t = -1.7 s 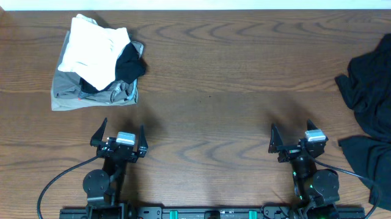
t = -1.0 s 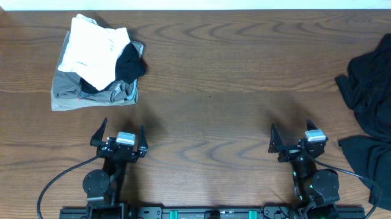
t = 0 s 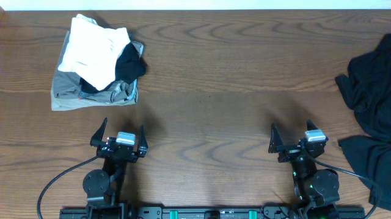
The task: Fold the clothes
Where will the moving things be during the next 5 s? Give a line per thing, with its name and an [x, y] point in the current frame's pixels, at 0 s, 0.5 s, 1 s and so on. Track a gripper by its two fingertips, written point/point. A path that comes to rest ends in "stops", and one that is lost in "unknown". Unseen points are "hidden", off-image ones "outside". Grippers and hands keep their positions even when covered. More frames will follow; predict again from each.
robot's left gripper: [108, 120]/[141, 126] [108, 120]/[141, 126] [108, 120]/[141, 126] [108, 119]/[141, 126] [108, 120]/[141, 126] [119, 118]/[151, 129] [121, 113]/[153, 124] [122, 83]/[152, 87] [127, 85]/[155, 87] stops
robot's right gripper: [274, 124]/[306, 121] [273, 124]/[306, 121] [274, 124]/[306, 121] [274, 124]/[306, 121] [274, 124]/[306, 121] [272, 124]/[304, 121] [275, 118]/[306, 114] [276, 80]/[308, 82] [297, 65]/[322, 72] [331, 70]/[347, 80] [338, 79]/[338, 79]

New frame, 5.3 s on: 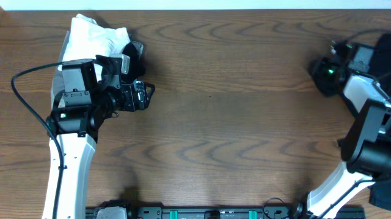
black t-shirt: [370, 113] [313, 110] [279, 108] [279, 108] [279, 108] [281, 106] [283, 102] stops
robot's left gripper: [129, 84]/[153, 87] [129, 84]/[153, 87] [129, 84]/[153, 87] [129, 83]/[153, 86] [129, 83]/[153, 85] [128, 79]/[152, 82] [128, 79]/[153, 82] [129, 80]/[153, 83] [144, 83]/[167, 87] stops
robot's right gripper: [305, 61]/[305, 61] [198, 99]/[199, 98] [227, 78]/[242, 72] [293, 87]/[309, 93] [297, 95]/[297, 95] [303, 39]/[303, 39] [318, 28]/[339, 31] [304, 72]/[319, 80] [320, 88]/[340, 97] [326, 90]/[343, 94] [326, 96]/[333, 97]

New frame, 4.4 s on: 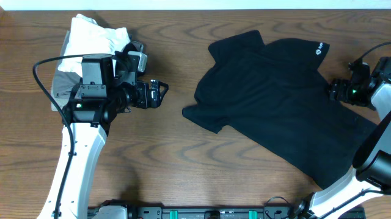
black t-shirt: [283, 102] [283, 102] [283, 102] [283, 102] [283, 102] [284, 102] [286, 102] [287, 102] [287, 102] [287, 102] [277, 108]
robot's left gripper: [144, 82]/[167, 86] [144, 82]/[167, 86] [144, 82]/[167, 87] [144, 82]/[167, 87] [144, 83]/[167, 87] [144, 83]/[167, 87] [144, 82]/[167, 86] [149, 89]/[171, 95] [180, 105]/[197, 110] [183, 111]/[197, 114] [179, 128]/[179, 128]
robot's right gripper: [327, 89]/[345, 94] [324, 96]/[336, 99] [335, 86]/[335, 86] [330, 85]/[343, 87] [328, 94]/[332, 94] [339, 75]/[339, 75] [342, 61]/[365, 62] [323, 72]/[336, 78] [311, 73]/[321, 81] [293, 77]/[305, 83] [297, 84]/[308, 90]

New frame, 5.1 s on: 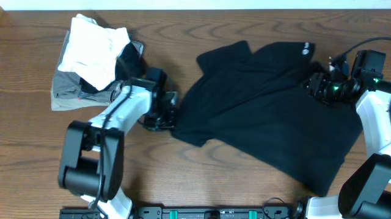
black t-shirt: [275, 109] [267, 111] [270, 105] [273, 99] [273, 99] [273, 99] [271, 99] [256, 96] [232, 96] [240, 99] [247, 102]
robot's left gripper: [171, 131]/[172, 131] [164, 134]/[165, 134] [161, 132]/[173, 131] [170, 116]/[185, 115] [194, 81]/[202, 83] [204, 73]/[206, 73] [204, 72]/[205, 73] [165, 80]/[165, 80] [139, 87]/[149, 87] [131, 76]/[148, 74] [133, 95]/[153, 93]
robot's right gripper: [301, 86]/[314, 93] [330, 107]/[332, 109] [340, 96]/[340, 96] [334, 68]/[342, 76] [343, 64]/[353, 74] [317, 68]/[328, 76] [308, 78]/[319, 85] [311, 81]/[322, 88] [307, 100]/[319, 109] [321, 128]/[321, 128] [338, 136]/[341, 140]

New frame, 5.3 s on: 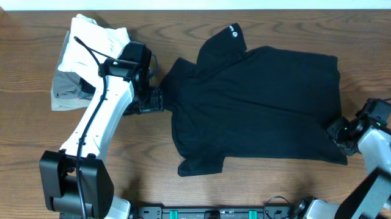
black t-shirt: [252, 105] [252, 105] [252, 105] [252, 104] [253, 104] [253, 103] [253, 103] [253, 103] [253, 100] [254, 93] [255, 87]
robot's left gripper: [137, 112]/[159, 110] [159, 141]/[180, 141] [173, 163]/[188, 165] [186, 174]/[188, 174] [188, 156]/[189, 156] [187, 150]/[188, 150] [189, 148]/[189, 148] [188, 149]/[189, 149] [188, 147]/[189, 147] [183, 118]/[183, 119] [187, 102]/[188, 102]
robot's right gripper: [328, 129]/[338, 141] [328, 130]/[340, 145] [328, 130]/[340, 144] [328, 130]/[340, 144] [325, 134]/[337, 148] [321, 151]/[333, 167] [335, 158]/[340, 166] [339, 159]/[339, 159] [347, 142]/[347, 142] [346, 119]/[346, 119] [340, 104]/[340, 104]

